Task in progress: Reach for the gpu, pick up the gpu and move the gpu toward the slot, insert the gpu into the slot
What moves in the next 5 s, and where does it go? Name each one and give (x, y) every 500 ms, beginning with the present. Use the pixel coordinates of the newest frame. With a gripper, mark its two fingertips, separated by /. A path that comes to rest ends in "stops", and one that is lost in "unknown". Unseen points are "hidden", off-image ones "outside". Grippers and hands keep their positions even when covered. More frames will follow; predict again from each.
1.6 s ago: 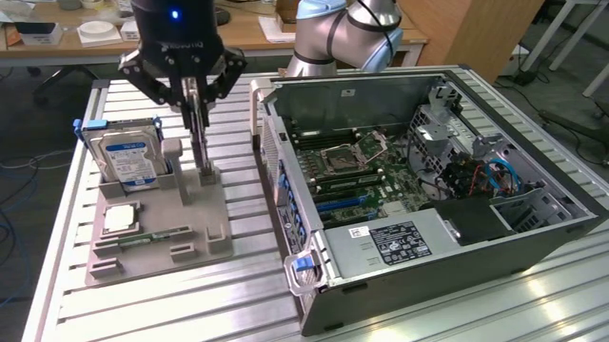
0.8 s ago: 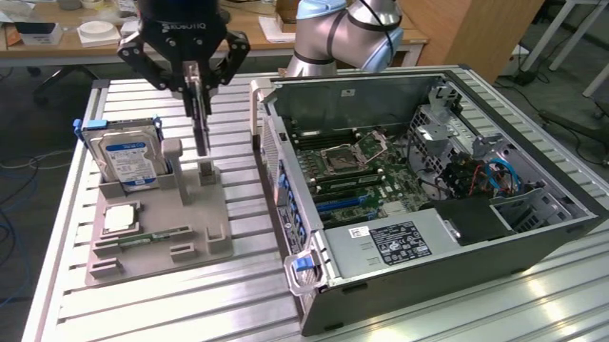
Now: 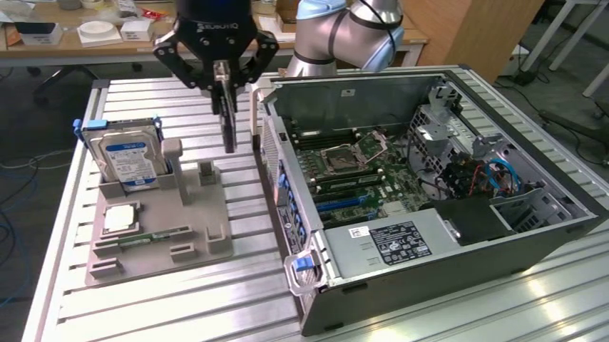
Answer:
graphics card: (226, 107) (241, 106) (256, 105) (271, 104) (284, 103) (296, 103) (308, 102) (320, 100) (332, 100) (344, 99) (354, 98)
gripper: (229, 111)/(216, 113) (243, 110)/(230, 111) (258, 109)/(245, 110) (270, 107)/(258, 109) (281, 106)/(269, 108) (292, 105)/(280, 107) (303, 104)/(291, 106) (315, 103)/(304, 104) (328, 102)/(316, 103) (339, 101)/(328, 102) (349, 100)/(338, 101)

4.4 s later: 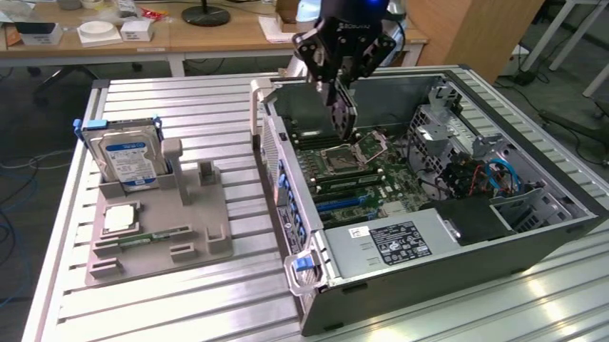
graphics card: (342, 99) (352, 98) (363, 97) (374, 96) (384, 95) (391, 95) (396, 94) (401, 94) (406, 93) stops
gripper: (336, 101)/(326, 102) (347, 100)/(336, 101) (357, 100)/(346, 101) (368, 99)/(358, 101) (381, 99)/(371, 100) (394, 99)/(384, 100) (406, 98)/(396, 99) (412, 98)/(403, 99) stops

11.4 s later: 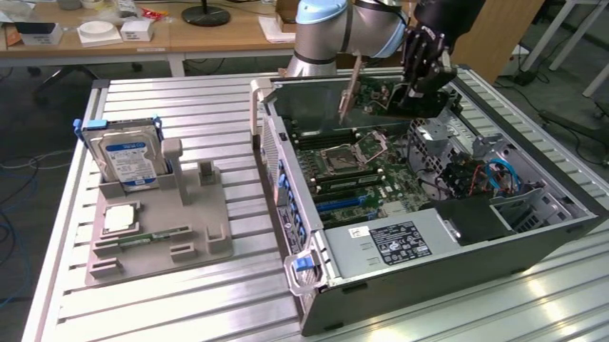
graphics card: (397, 96) (399, 98) (400, 99) (399, 102) (397, 104) (395, 106) (391, 111) (386, 116) (382, 121) (378, 126) (374, 131)
gripper: (402, 100)/(405, 106) (407, 101)/(411, 107) (407, 102)/(411, 109) (406, 105)/(411, 112) (405, 106)/(410, 113) (400, 108)/(405, 114) (397, 111)/(402, 117) (392, 116)/(396, 123) (383, 121)/(387, 127) (385, 127)/(390, 135) (381, 131)/(385, 138)

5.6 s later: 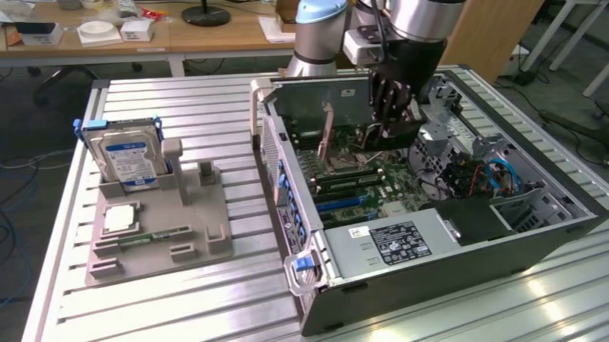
graphics card: (369, 137) (368, 140) (366, 143) (364, 148) (362, 153) (361, 157) (359, 159) (358, 162) (356, 165) (355, 169) (353, 172)
gripper: (376, 136)/(381, 144) (376, 139)/(380, 146) (374, 142)/(378, 149) (372, 147)/(376, 154) (371, 151)/(375, 159) (369, 155)/(374, 162) (366, 156)/(370, 163) (367, 160)/(371, 167) (367, 163)/(371, 171) (365, 167)/(369, 175) (362, 171)/(366, 179)

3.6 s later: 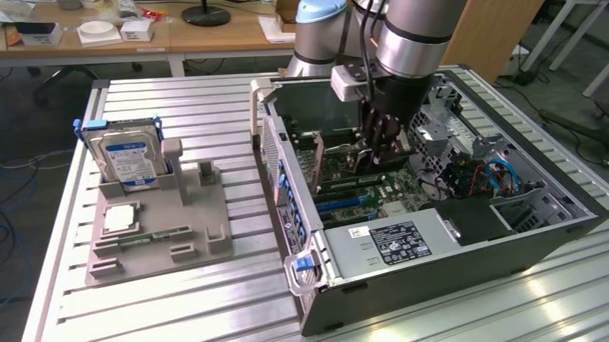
graphics card: (358, 162) (356, 166) (354, 169) (352, 173) (350, 176) (348, 178) (346, 180) (345, 181) stops
gripper: (367, 161)/(372, 168) (367, 164)/(371, 172) (365, 168)/(369, 176) (361, 172)/(366, 179) (359, 174)/(363, 182) (356, 177)/(360, 185) (354, 180)/(358, 188) (354, 180)/(357, 188) (352, 181)/(356, 188) stops

